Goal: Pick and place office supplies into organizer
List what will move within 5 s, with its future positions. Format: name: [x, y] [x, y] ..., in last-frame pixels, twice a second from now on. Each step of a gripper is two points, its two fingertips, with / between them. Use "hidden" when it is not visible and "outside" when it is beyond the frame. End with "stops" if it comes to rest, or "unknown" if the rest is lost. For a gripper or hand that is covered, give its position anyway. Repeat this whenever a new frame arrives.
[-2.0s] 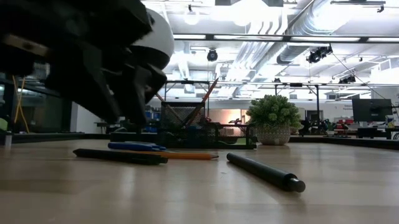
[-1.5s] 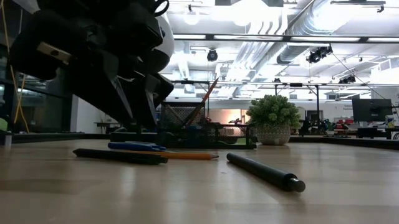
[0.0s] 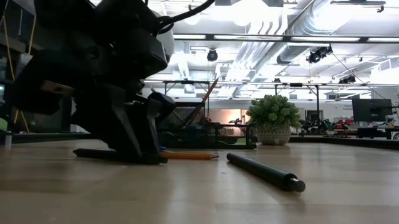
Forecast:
black pen: [120, 156] [118, 156] [113, 156] [108, 156] [108, 156] [107, 157] [103, 158] [114, 137] [127, 111] [150, 89] [181, 66]
robot's left gripper: [154, 163]/[138, 164] [143, 165]/[142, 165] [147, 131]/[146, 131] [121, 146]/[119, 146] [119, 150]/[108, 150] [126, 152]/[114, 153] [113, 169]/[98, 171] [105, 174]/[103, 175] [125, 122]/[125, 122] [165, 105]/[165, 105] [194, 56]/[194, 56]

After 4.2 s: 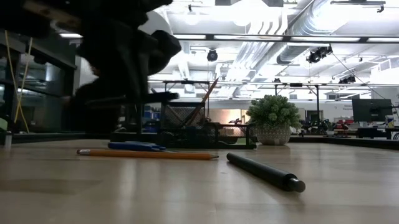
black pen: [132, 100] [162, 82] [194, 55] [198, 66] [196, 74] [194, 80] [192, 94] [190, 109] [189, 118] stops
robot's left gripper: [145, 104]/[145, 104] [176, 84]/[176, 84] [206, 45]/[206, 45] [206, 62]/[206, 62] [203, 64]/[203, 64] [200, 68]/[200, 68] [200, 75]/[201, 74] [199, 77]/[201, 75] [200, 48]/[200, 47] [157, 4]/[155, 1] outside

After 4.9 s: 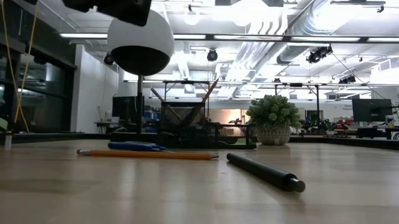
black pen: [265, 172] [265, 172] [265, 172] [265, 172] [265, 172] [265, 172] [267, 172] [278, 173] [281, 174] [277, 171] [267, 164]
orange pencil: [148, 154] [148, 154] [148, 154] [148, 154] [148, 154] [148, 154] [148, 154] [148, 154] [148, 154] [147, 154] [138, 154]
robot's left gripper: outside outside [205, 24]/[202, 24] [216, 87]/[202, 90] [255, 89]/[228, 102] [259, 128]/[229, 145] [279, 142]/[254, 159] [270, 156]/[248, 167] [270, 168]/[254, 177] [254, 174]/[251, 176] [242, 141]/[242, 141]

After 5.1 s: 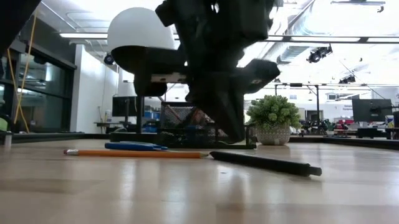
black pen: [265, 163] [265, 163] [265, 163] [265, 163] [265, 163] [262, 145] [248, 129] [264, 73] [243, 43] [223, 34] [207, 39]
robot's left gripper: [239, 141]/[239, 141] [235, 140]/[230, 141] [244, 138]/[230, 140] [248, 161]/[233, 164] [236, 167]/[233, 167] [235, 145]/[234, 146] [229, 129]/[229, 129] [247, 79]/[247, 79] [234, 44]/[234, 44] [217, 32]/[217, 32] [206, 39]/[206, 39]

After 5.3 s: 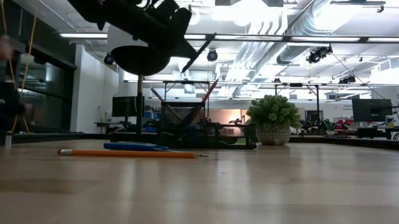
black pen: [199, 54] [191, 60] [189, 64] [192, 73] [196, 80] [196, 85] [194, 97] [191, 109] [190, 116] stops
robot's left gripper: [197, 55]/[197, 55] [191, 62]/[191, 62] [188, 66]/[188, 66] [191, 75]/[191, 75] [195, 82]/[195, 82] [193, 87]/[196, 86] [192, 86]/[196, 85] [193, 45]/[196, 43] [145, 68]/[141, 64] [120, 124]/[114, 125] [117, 131]/[111, 132]

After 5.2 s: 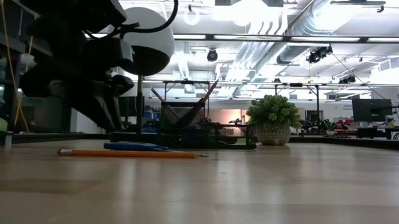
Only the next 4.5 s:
blue-handled scissors: [152, 149] [153, 148] [154, 148] [156, 149] [153, 149] [147, 148] [144, 148] stops
robot's left gripper: [119, 130]/[114, 132] [117, 144]/[111, 147] [120, 143]/[114, 145] [126, 137]/[121, 140] [126, 141]/[121, 143] [117, 144]/[111, 146] [127, 129]/[120, 130] [119, 130]/[112, 130] [122, 133]/[103, 134] [117, 143]/[102, 145]

